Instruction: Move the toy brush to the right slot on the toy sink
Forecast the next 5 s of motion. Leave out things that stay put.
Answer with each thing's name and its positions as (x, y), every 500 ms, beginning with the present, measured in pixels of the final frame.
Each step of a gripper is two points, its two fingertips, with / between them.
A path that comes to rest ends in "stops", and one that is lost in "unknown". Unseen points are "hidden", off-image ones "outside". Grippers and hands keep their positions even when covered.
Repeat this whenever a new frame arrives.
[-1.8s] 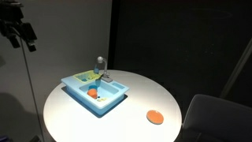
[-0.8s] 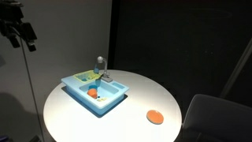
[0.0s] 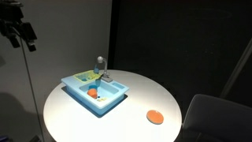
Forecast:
gripper: (33, 52)/(18, 48) (33, 52)/(18, 48) (33, 52)/(18, 48) (33, 52)/(18, 48) (33, 52)/(18, 48) (33, 52)/(18, 48) (33, 52)/(18, 48) (33, 52)/(18, 48) (33, 52)/(18, 48) (38, 50)/(23, 48) (60, 40)/(43, 39)

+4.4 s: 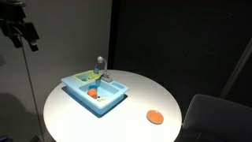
gripper: (35, 51)/(20, 48) (56, 42)/(39, 40) (74, 40)/(56, 39) (79, 42)/(61, 41) (78, 42)/(61, 41) (80, 41)/(62, 41) (85, 43)/(69, 43) (91, 48)/(76, 49) (95, 53)/(82, 54) (100, 57)/(87, 58) (100, 57)/(88, 58)

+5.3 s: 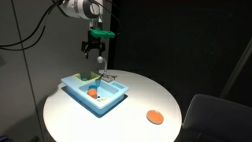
gripper: (100, 58)/(88, 59) (101, 60)/(88, 61) (97, 60)/(85, 61) (94, 61)/(83, 62) (98, 64)/(88, 66) (100, 65)/(91, 67) (100, 67)/(91, 69) (100, 68)/(91, 70) (98, 70)/(90, 72) (98, 71)/(90, 73) (96, 73)/(92, 74)

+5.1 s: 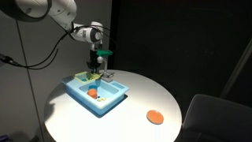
blue toy brush: (95, 71) (95, 71) (95, 67) (95, 64) (96, 60) (98, 53) (101, 46) (106, 44) (112, 46) (114, 52) (116, 59)
gripper: (96, 73)/(93, 74) (96, 73)/(93, 73) (96, 71)/(93, 72) (96, 67)/(93, 68) (97, 60)/(95, 61) (100, 53)/(98, 54) (103, 46)/(100, 47) (109, 44)/(105, 46) (115, 46)/(111, 47) (117, 53)/(113, 54) (116, 62)/(111, 63)

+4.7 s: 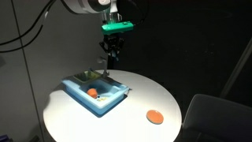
blue toy brush: (115, 56) (118, 61) (121, 66) (122, 70) (122, 73) (121, 77) (121, 79) (121, 81) (121, 81) (121, 84) (120, 86)
gripper: (117, 58)/(112, 59) (117, 65)/(113, 65) (122, 68)/(117, 69) (123, 71)/(118, 71) (124, 74)/(121, 74) (123, 76)/(120, 77) (123, 79)/(120, 80) (122, 82)/(119, 83) (123, 83)/(120, 84) (124, 82)/(119, 83) (126, 79)/(118, 81)

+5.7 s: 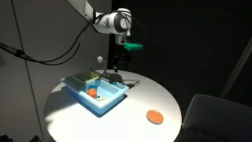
gripper: (126, 70)/(117, 72) (126, 53)/(115, 56) (121, 46)/(108, 49) (115, 41)/(102, 44) (106, 32)/(93, 34) (96, 27)/(82, 30) (83, 30)/(69, 30) (69, 38)/(56, 33) (68, 47)/(56, 42) (77, 55)/(64, 51) (89, 54)/(75, 51)

